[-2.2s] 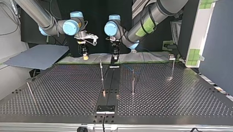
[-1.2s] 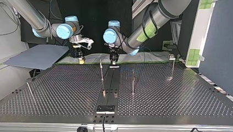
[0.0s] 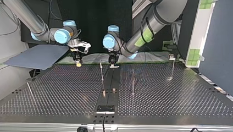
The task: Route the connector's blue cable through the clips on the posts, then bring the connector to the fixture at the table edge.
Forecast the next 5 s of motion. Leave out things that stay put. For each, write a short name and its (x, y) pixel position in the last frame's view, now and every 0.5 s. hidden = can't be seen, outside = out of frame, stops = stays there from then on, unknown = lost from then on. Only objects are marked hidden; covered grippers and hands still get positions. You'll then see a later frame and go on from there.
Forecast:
yellow connector: (79, 65) (78, 66) (78, 68) (76, 72) (79, 71) stops
robot's left gripper: (113, 66) (113, 70) (114, 72) (114, 75) (114, 75) (113, 71) (107, 64) (102, 60) (104, 57) stops
robot's right gripper: (80, 63) (79, 65) (79, 67) (77, 70) (80, 70) stops

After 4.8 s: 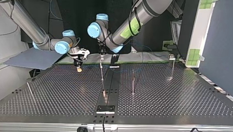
yellow connector: (79, 70) (80, 70) (80, 70) (81, 70) (81, 70) (81, 70) (81, 70) (81, 70) (80, 70) (80, 70) (69, 72)
robot's left gripper: (103, 57) (102, 56) (99, 54) (100, 53) (102, 49) (105, 44) (109, 39) (114, 32) (124, 27) (128, 20) (130, 18)
robot's right gripper: (80, 69) (81, 69) (82, 68) (82, 68) (82, 68) (82, 68) (82, 68) (81, 68) (81, 68) (81, 69) (72, 72)

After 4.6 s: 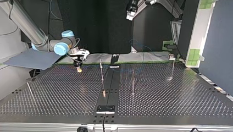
yellow connector: (79, 70) (66, 73) (53, 75) (39, 77) (23, 77) (18, 76) (21, 76) (26, 76) (29, 76) stops
thin blue cable: (129, 71) (125, 71) (120, 70) (116, 70) (110, 67) (108, 66) (108, 66) (110, 67) stops
robot's right gripper: (80, 69) (70, 73) (58, 74) (41, 76) (24, 76) (20, 75) (22, 74) (29, 74) (32, 74) (30, 74) (30, 76)

